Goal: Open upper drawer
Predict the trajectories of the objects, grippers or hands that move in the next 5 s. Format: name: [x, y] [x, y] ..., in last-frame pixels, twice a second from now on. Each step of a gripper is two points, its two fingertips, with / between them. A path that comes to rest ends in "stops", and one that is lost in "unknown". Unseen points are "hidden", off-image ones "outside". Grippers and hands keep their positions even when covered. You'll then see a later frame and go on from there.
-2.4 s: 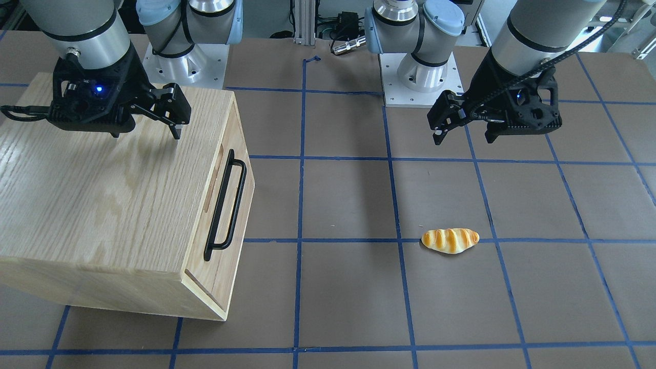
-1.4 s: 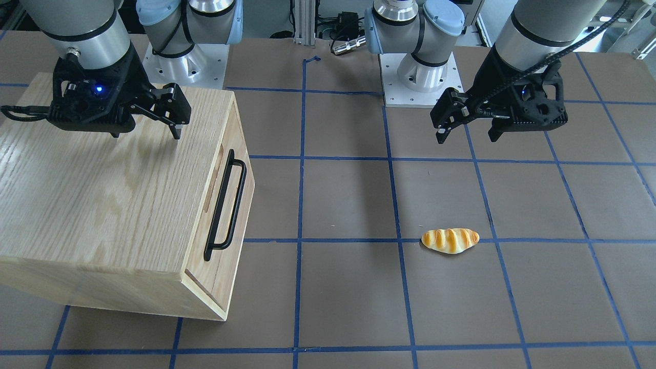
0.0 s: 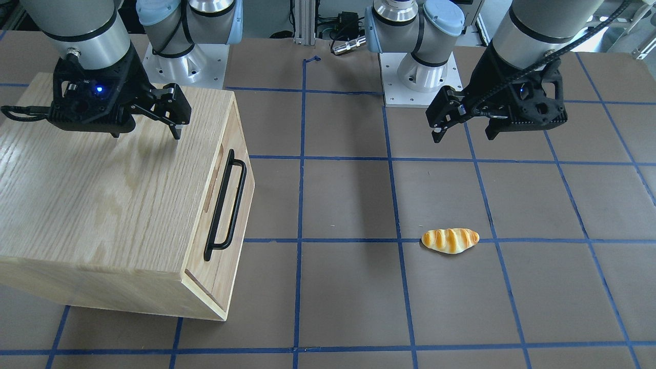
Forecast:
robot's left gripper: [487, 132]/[437, 136] [446, 150]/[396, 155] [391, 171]/[342, 175] [336, 187]/[288, 188] [307, 196]/[260, 193] [295, 195]/[248, 188] [288, 195]/[242, 186] [283, 196]/[237, 186] [282, 199]/[237, 189] [283, 200]/[238, 190] [289, 203]/[244, 193]

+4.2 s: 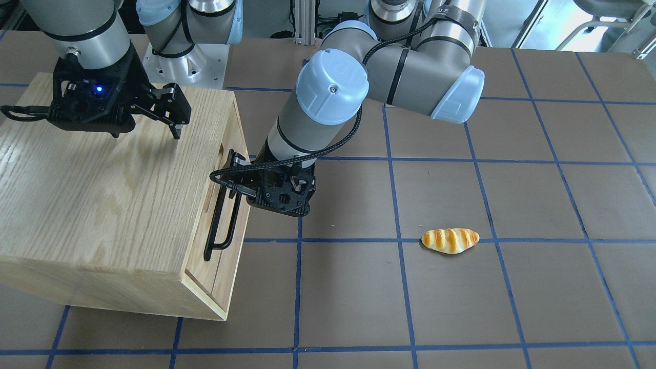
upper wooden drawer with black handle: [219, 198] [221, 198] [222, 199] [224, 199] [226, 200] [228, 200] [230, 201] [233, 201] [237, 201] [240, 202] [244, 202]
robot's left gripper: [282, 200]/[237, 190] [284, 200]/[239, 191] [293, 204]/[248, 194] [297, 204]/[251, 194] [301, 205]/[255, 195] [305, 207]/[259, 197] [311, 209]/[264, 198] [318, 213]/[272, 201] [326, 215]/[280, 204] [337, 219]/[290, 210] [345, 223]/[298, 213]

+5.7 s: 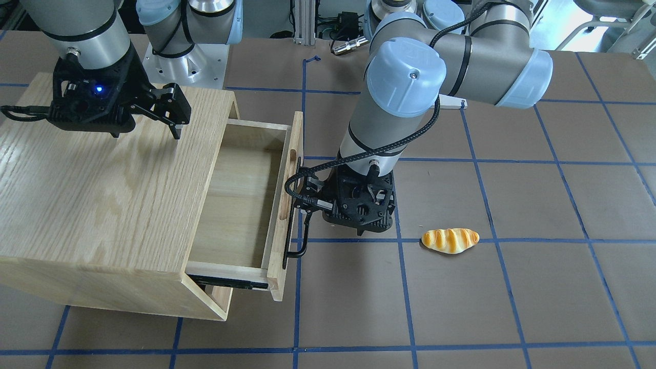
robot's left gripper: [358, 225]/[311, 217] [372, 226]/[324, 218] [369, 224]/[322, 216] [363, 222]/[315, 214] [356, 222]/[309, 214] [355, 223]/[308, 215] [356, 225]/[310, 216] [361, 226]/[315, 217] [366, 228]/[320, 218] [372, 218]/[324, 208] [418, 190]/[366, 185]

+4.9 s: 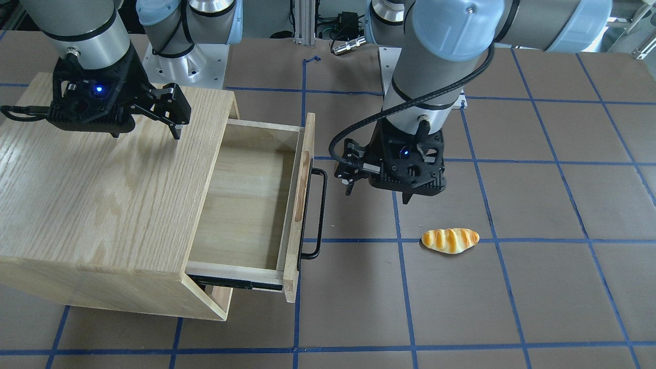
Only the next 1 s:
robot's left gripper: [403, 197]/[352, 190] [488, 170]/[434, 170] [508, 156]/[454, 159]

